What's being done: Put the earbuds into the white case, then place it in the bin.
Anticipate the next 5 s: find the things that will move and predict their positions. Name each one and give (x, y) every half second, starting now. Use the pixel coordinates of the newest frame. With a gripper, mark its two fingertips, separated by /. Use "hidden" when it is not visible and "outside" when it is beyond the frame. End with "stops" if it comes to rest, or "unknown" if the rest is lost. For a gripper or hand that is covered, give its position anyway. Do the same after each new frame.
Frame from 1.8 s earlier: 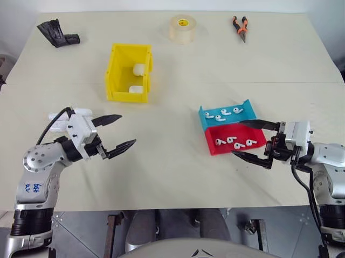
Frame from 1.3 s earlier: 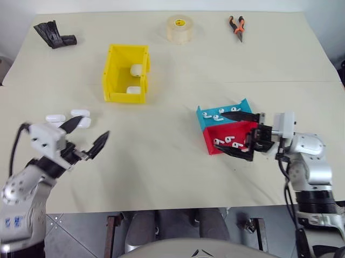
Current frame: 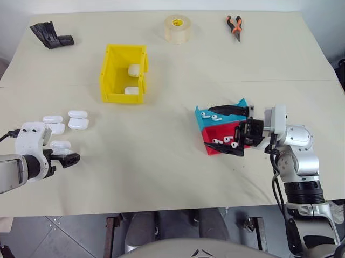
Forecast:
white earbud charging case: (61, 149) (61, 149) (85, 140) (137, 131) (185, 128) (197, 133) (200, 136) (202, 139) (202, 138) (202, 138) (199, 137)
white earbud: hidden hidden hidden (256, 145) (254, 144) (254, 143) (257, 143) (258, 144) (258, 143) (258, 143) (252, 134)
white earbud: hidden (234, 110) (234, 110) (240, 111) (242, 112) (241, 111) (243, 112) stops
red and blue tray: (229, 127) (229, 127) (229, 127) (234, 129) (236, 129) (236, 129) (238, 129) stops
left gripper: (72, 153)/(80, 156) (72, 153)/(81, 156) (85, 142)/(99, 147) (133, 128)/(149, 142) (180, 120)/(194, 144) (193, 123)/(204, 150) (196, 127)/(207, 154) (198, 128)/(208, 156) (199, 128)/(208, 156) stops
right gripper: (208, 109)/(204, 142) (208, 112)/(203, 146) (210, 115)/(206, 148) (240, 120)/(232, 152) (272, 126)/(260, 157) (271, 124)/(263, 151) (264, 128)/(260, 150) (257, 132)/(257, 149) (254, 137)/(255, 147) (254, 138)/(255, 146) (249, 129)/(249, 137)

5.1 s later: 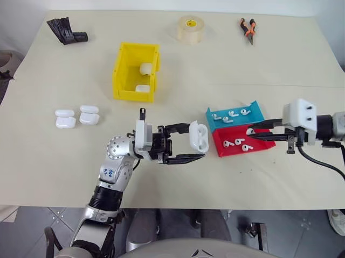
white earbud charging case: (198, 137) (199, 133) (201, 130) (202, 128) (202, 130) (192, 130) (186, 128) (194, 132) (198, 133) stops
white earbud: (251, 132) (229, 121) (211, 112) (205, 116) (205, 122) (195, 124) (188, 122) (196, 125) (200, 127) stops
left gripper: (196, 126)/(205, 155) (197, 124)/(206, 151) (198, 121)/(206, 148) (200, 120)/(208, 147) (200, 122)/(206, 147) (190, 123)/(197, 147) (183, 122)/(193, 145) (192, 124)/(200, 149) (195, 125)/(204, 152) stops
right gripper: (248, 127)/(247, 135) (228, 115)/(225, 124) (211, 105)/(206, 115) (206, 110)/(201, 119) (210, 113)/(204, 127) (246, 110)/(236, 137) (265, 106)/(256, 135) (253, 98)/(249, 123) (242, 100)/(241, 120) (240, 104)/(239, 119) (238, 108)/(238, 117)

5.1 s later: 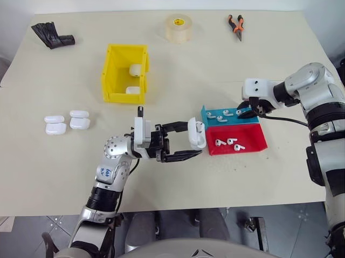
white earbud charging case: (197, 133) (196, 133) (197, 130) (201, 122) (202, 119) (202, 116) (196, 115) (185, 122) (186, 131) (187, 127) (164, 98)
white earbud: (199, 127) (199, 127) (200, 124) (205, 116) (206, 112) (205, 109) (200, 109) (188, 114) hidden hidden hidden
white earbud: (240, 113) (240, 109) (240, 95) (232, 98) (219, 108) (209, 116) (200, 120) (189, 125) hidden hidden hidden
red and blue tray: (233, 131) (234, 130) (235, 130) (238, 130) (238, 130) stops
left gripper: (194, 125)/(202, 152) (194, 124)/(202, 151) (195, 122)/(202, 148) (198, 115)/(206, 141) (199, 112)/(207, 137) (199, 110)/(208, 134) (194, 109)/(202, 133) (183, 114)/(188, 137) (184, 122)/(187, 144) (183, 117)/(188, 138) (158, 93)/(171, 109)
right gripper: (237, 109)/(238, 117) (237, 106)/(237, 113) (238, 91)/(236, 99) (231, 93)/(228, 102) (219, 103)/(216, 111) (209, 111)/(206, 119) (211, 113)/(208, 127) (230, 116)/(224, 133) (201, 120)/(201, 123) (189, 121)/(187, 127) (226, 112)/(218, 130)

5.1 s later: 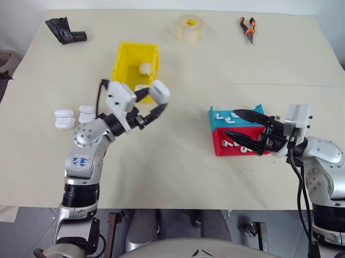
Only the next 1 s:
white earbud charging case: (159, 92) (129, 60) (135, 73)
left gripper: (153, 89)/(167, 103) (122, 57)/(141, 67) (126, 56)/(150, 68)
right gripper: (233, 111)/(224, 131) (241, 104)/(226, 130) (244, 95)/(227, 121)

